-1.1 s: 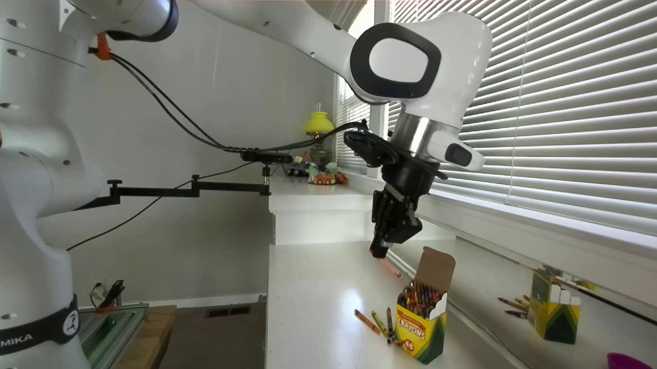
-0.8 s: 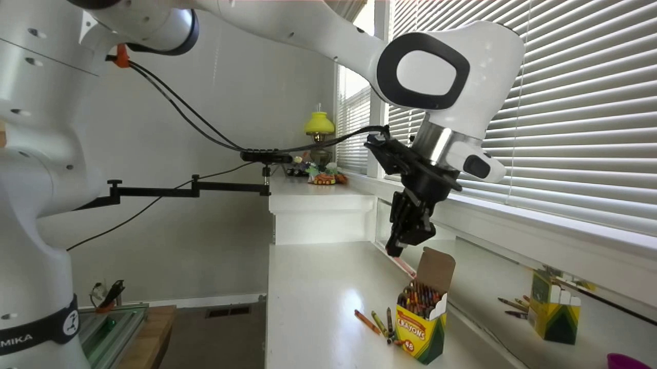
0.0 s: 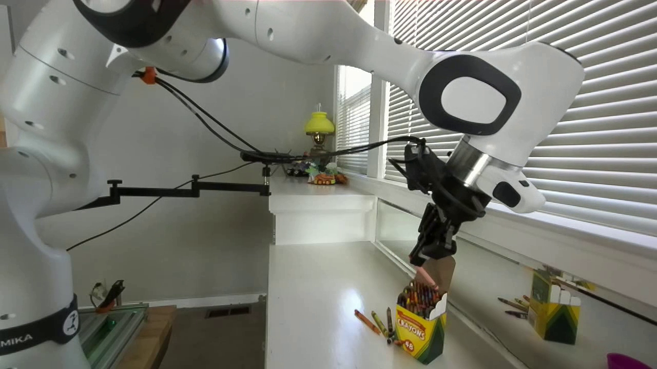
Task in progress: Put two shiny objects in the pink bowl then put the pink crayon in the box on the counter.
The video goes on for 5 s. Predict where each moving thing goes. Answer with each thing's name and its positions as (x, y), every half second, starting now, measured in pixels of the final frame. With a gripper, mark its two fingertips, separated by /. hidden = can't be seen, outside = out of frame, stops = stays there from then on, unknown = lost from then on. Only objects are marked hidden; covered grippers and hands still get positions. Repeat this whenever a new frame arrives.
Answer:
pink crayon: (426, 277) (431, 280) (432, 282) (432, 285) (435, 292) stops
gripper: (415, 266)/(415, 262) (421, 270)/(421, 267) (423, 270)/(423, 267) (424, 275)/(424, 272) (429, 283)/(429, 280) (433, 287)/(434, 283) (440, 294)/(444, 273) (448, 277)/(448, 249) (479, 281)/(466, 254) (456, 282)/(442, 255) (456, 288)/(437, 261)

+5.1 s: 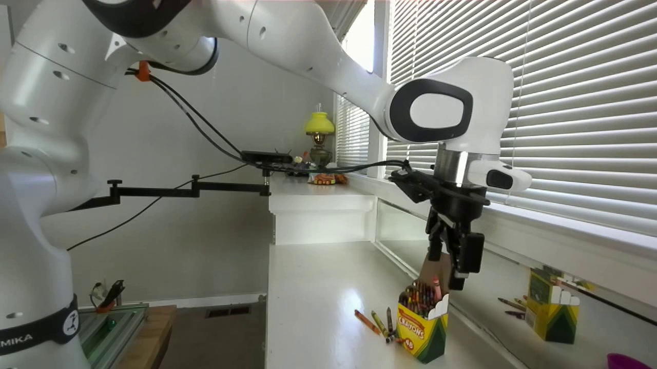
pink crayon: (437, 293) (437, 293) (436, 293) (435, 293) (434, 294) (432, 303) stops
gripper: (455, 289)/(435, 263) (454, 294)/(431, 271) (443, 292)/(432, 282) (438, 277)/(435, 274) (434, 281)/(431, 278) (433, 289)/(430, 287) (436, 295)/(433, 293) (446, 300)/(429, 289) (421, 268)/(391, 253) (383, 234)/(366, 219) (382, 237)/(365, 222)

